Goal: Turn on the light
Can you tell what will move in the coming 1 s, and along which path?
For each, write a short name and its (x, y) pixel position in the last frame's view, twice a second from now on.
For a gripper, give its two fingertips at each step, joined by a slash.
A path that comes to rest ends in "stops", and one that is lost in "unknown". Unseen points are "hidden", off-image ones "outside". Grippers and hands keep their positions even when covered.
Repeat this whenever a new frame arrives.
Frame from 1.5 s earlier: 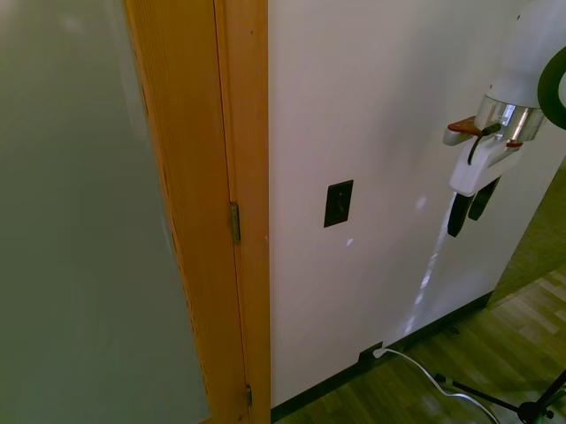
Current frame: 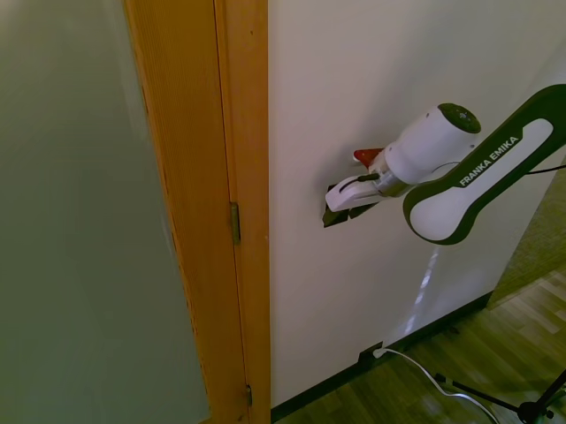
robot gripper: (325, 222)/(351, 216) (334, 214)/(344, 213) (340, 211)/(343, 211)

